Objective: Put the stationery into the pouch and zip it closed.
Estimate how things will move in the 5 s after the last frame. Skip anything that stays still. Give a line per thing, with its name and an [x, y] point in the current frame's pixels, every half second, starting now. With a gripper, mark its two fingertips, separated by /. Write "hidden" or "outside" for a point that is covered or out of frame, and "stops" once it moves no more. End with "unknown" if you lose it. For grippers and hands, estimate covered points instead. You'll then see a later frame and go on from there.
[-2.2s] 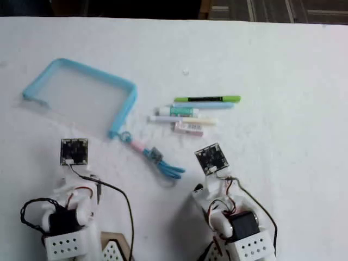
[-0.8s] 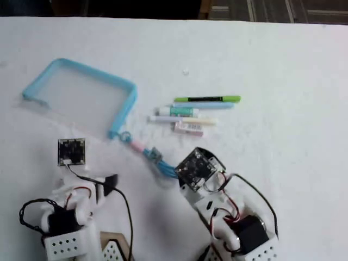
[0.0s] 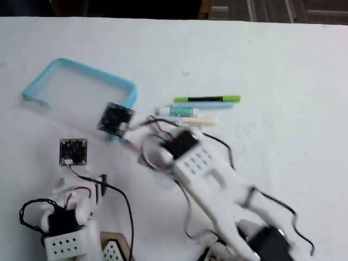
clear pouch with blue zipper: [79, 98] [79, 98] [79, 98] [82, 96] [85, 94] [84, 94] [82, 93] [84, 92] [87, 92] [86, 93] [83, 92]
left gripper: [85, 178]/[105, 175] [85, 178]/[108, 175] [85, 178]/[106, 175] [79, 171]/[104, 167] [73, 164]/[101, 159] [56, 142]/[104, 141] [51, 124]/[111, 121] [60, 116]/[110, 106] [74, 118]/[118, 117] [69, 119]/[113, 115] [62, 119]/[106, 110]
right gripper: [146, 158]/[164, 135] [132, 152]/[145, 136] [133, 149]/[139, 141] [127, 129]/[133, 122] [122, 109]/[127, 103] [118, 107]/[123, 101] [114, 106]/[119, 100] stops

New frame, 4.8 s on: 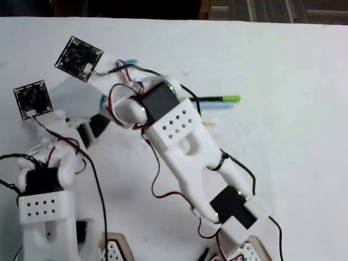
clear pouch with blue zipper: [85, 93] [79, 93] [71, 96] [79, 99] [86, 103] [87, 108] [91, 110] [89, 108] [75, 105] [61, 101] [56, 99]
left gripper: [66, 119]/[110, 114] [61, 117]/[96, 107] [69, 110]/[75, 107] [58, 114]/[63, 112] [50, 115]/[55, 114] [45, 116]/[50, 114] [54, 114]/[57, 111] [58, 110]/[60, 108] [44, 107]/[46, 105] [30, 104]/[32, 102] [24, 103]/[27, 101]
right gripper: [115, 105]/[120, 99] [112, 106]/[117, 100] [112, 105]/[117, 99] [123, 97]/[128, 91] [148, 84]/[153, 78] [149, 85]/[154, 79] [147, 84]/[160, 74] [149, 89]/[168, 74] [160, 103]/[173, 86] [172, 117]/[179, 97] [175, 122]/[178, 104]

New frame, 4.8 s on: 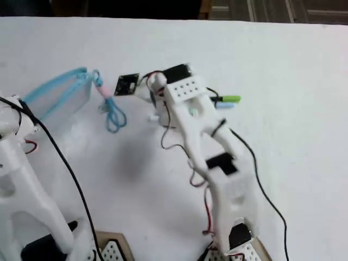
clear pouch with blue zipper: [56, 99] [56, 99] [56, 99] [56, 99] [57, 101] [59, 102] [59, 103] [59, 103] [69, 104] [89, 107] [89, 107]
green and white glue stick: [177, 111] [176, 111] [175, 111] [174, 107] hidden hidden hidden [208, 103] [153, 104] [98, 58] hidden
left gripper: [24, 103]/[27, 101] [24, 103]/[27, 101] [24, 103]/[27, 101] [24, 103]/[27, 101] [25, 104]/[27, 102] [25, 105]/[28, 103] [26, 105]/[28, 103] [26, 105]/[28, 103] [35, 104]/[38, 102] [53, 101]/[56, 99] [53, 101]/[56, 99]
right gripper: [176, 123]/[179, 103] [173, 120]/[176, 105] [170, 117]/[172, 106] [165, 111]/[168, 101] [153, 82]/[158, 73] [140, 52]/[149, 46] [154, 37]/[164, 32] [171, 68]/[180, 64] [121, 81]/[128, 78] [67, 33]/[73, 32] [62, 61]/[70, 57]

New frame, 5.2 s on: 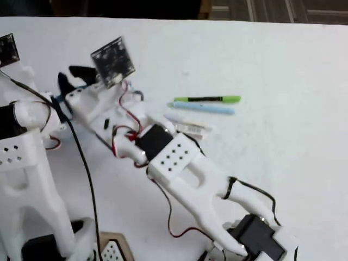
lilac and cream highlighter: [178, 120] hidden [178, 120] [178, 118] [178, 117] [176, 103] [181, 81] [179, 64] [145, 81] [128, 112] [122, 135]
right gripper: [60, 73]/[69, 67] [105, 48]/[147, 36] [176, 100]/[195, 82] [172, 108]/[184, 94] [168, 115]/[172, 107] [162, 104]/[164, 97] [161, 74]/[166, 68] [172, 37]/[183, 37] [138, 45]/[154, 44] [111, 86]/[127, 79] [107, 128]/[121, 118]

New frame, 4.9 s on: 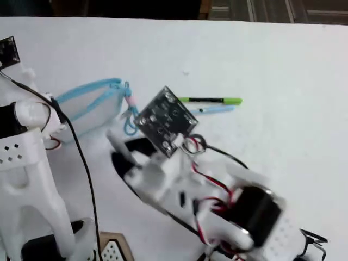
clear pouch with blue zipper: [89, 108] [89, 108] [89, 108] [89, 109] [89, 109] [89, 109] [85, 109] [80, 109] [80, 109] [92, 109] [94, 112]
lilac and cream highlighter: [129, 157] [100, 70] [95, 68] hidden hidden hidden hidden hidden hidden hidden hidden
pink eraser: [185, 136] hidden hidden [185, 136] [185, 136] [185, 136] [185, 136] [186, 135] hidden [139, 107] [115, 95]
left gripper: [53, 102]/[57, 100] [53, 102]/[57, 100] [53, 102]/[57, 100] [53, 102]/[57, 100] [53, 102]/[57, 100] [53, 102]/[57, 100] [49, 103]/[52, 101] [44, 103]/[47, 101] [44, 103]/[47, 101] [57, 102]/[60, 99] [58, 103]/[61, 101]
right gripper: [113, 153]/[125, 142] [89, 53]/[108, 46] [84, 58]/[104, 48] [81, 82]/[122, 53] [144, 68]/[180, 49] [172, 122]/[190, 104] [179, 138]/[189, 123] [183, 140]/[188, 129] [177, 176]/[184, 166] [128, 105]/[145, 98] [104, 93]/[121, 85]

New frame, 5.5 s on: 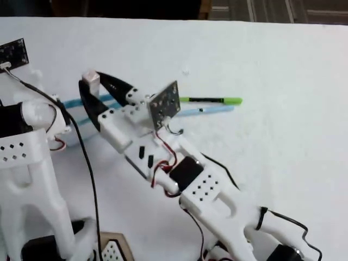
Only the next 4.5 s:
light blue pen: [201, 111] [201, 111] [201, 111] [201, 111] [201, 111] [201, 111] [201, 116] [202, 110] [208, 108] [190, 139]
right gripper: [80, 80]/[97, 72] [82, 80]/[98, 72] [86, 84]/[105, 72] [106, 98]/[134, 73] [152, 107]/[167, 87] [189, 117]/[194, 101] [191, 121]/[192, 110] [190, 110]/[192, 103] [192, 109]/[195, 103] [177, 135]/[182, 129]

